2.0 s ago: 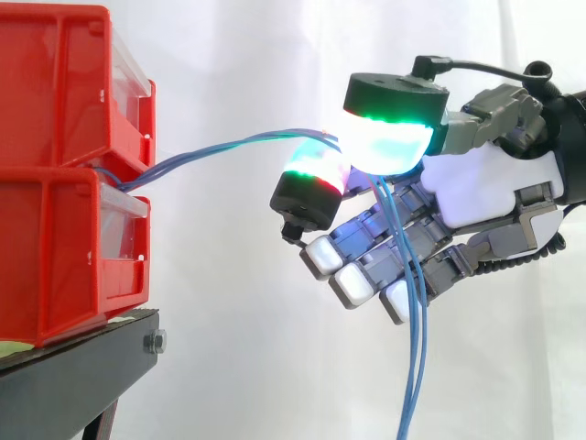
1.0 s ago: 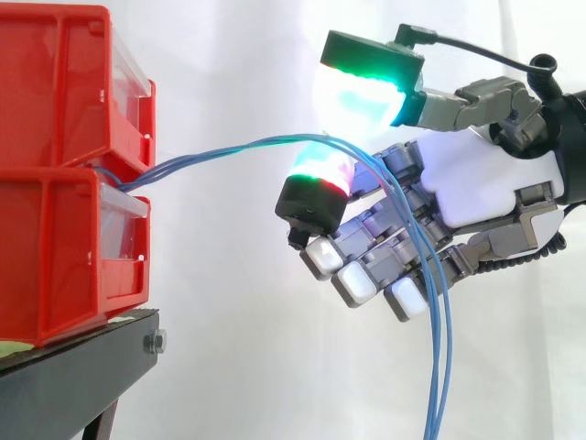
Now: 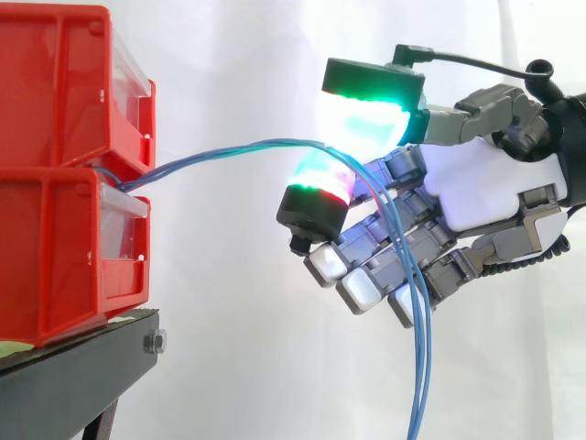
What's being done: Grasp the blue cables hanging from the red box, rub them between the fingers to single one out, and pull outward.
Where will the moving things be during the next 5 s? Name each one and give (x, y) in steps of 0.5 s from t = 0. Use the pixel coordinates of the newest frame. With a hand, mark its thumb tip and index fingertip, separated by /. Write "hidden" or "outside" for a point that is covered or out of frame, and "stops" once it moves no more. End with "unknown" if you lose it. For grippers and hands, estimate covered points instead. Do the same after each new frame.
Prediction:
blue cable: (366, 171) (361, 172) (362, 172) (364, 172) (358, 173) (353, 178) (357, 173) (354, 170) (351, 167) (354, 165) (358, 165)
blue cable: (363, 174) (358, 175) (360, 174) (361, 174) (355, 175) (351, 179) (355, 175) (352, 172) (349, 168) (351, 167) (354, 167)
blue cable: (360, 176) (355, 177) (357, 176) (358, 175) (353, 177) (349, 180) (353, 177) (350, 173) stops
five-fingered robot hand: (337, 143)/(330, 154) (348, 154)/(326, 154) (343, 150)/(326, 155) (339, 146)/(325, 156) (339, 150)/(325, 156) (347, 161)/(323, 158) (341, 151)/(322, 154) (342, 150)/(321, 149) (343, 149)/(321, 143) (340, 143)/(320, 142) (336, 136)/(319, 143)

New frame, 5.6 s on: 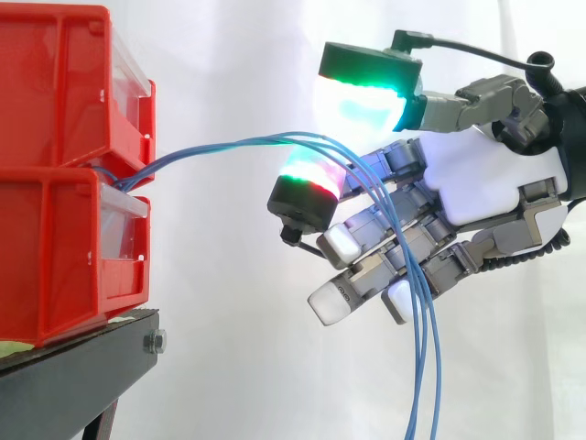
blue cable: (363, 164) (357, 147) (350, 130) (358, 130) (369, 134) (364, 129) (361, 118) (359, 120) (354, 132) (350, 145) (350, 159)
blue cable: (358, 166) (264, 222) (171, 278) (156, 288) (162, 286) (167, 286) (171, 286) (161, 286) (165, 286) (168, 286) (169, 286)
blue cable: (352, 170) (256, 224) (160, 278) (145, 288) (151, 286) (162, 286) (166, 286) (157, 286) (160, 286) stops
five-fingered robot hand: (331, 128)/(319, 143) (328, 119)/(322, 133) (325, 110)/(324, 123) (322, 105)/(325, 120) (320, 101)/(325, 119) (320, 81)/(325, 118) (315, 82)/(323, 108) (313, 93)/(323, 108) (314, 110)/(323, 123) (315, 126)/(322, 137) (317, 144)/(324, 153)

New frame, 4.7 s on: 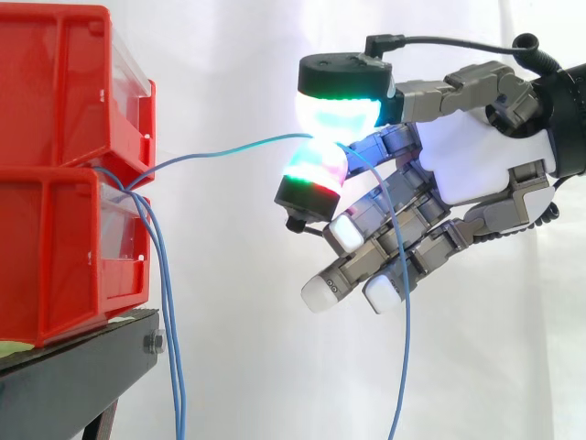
blue cable: (348, 149) (351, 166) (350, 185) (342, 198) (340, 191) stops
five-fingered robot hand: (315, 133)/(322, 143) (318, 151)/(326, 159) (320, 170)/(328, 179) (318, 187)/(324, 194) (313, 179)/(320, 186) stops

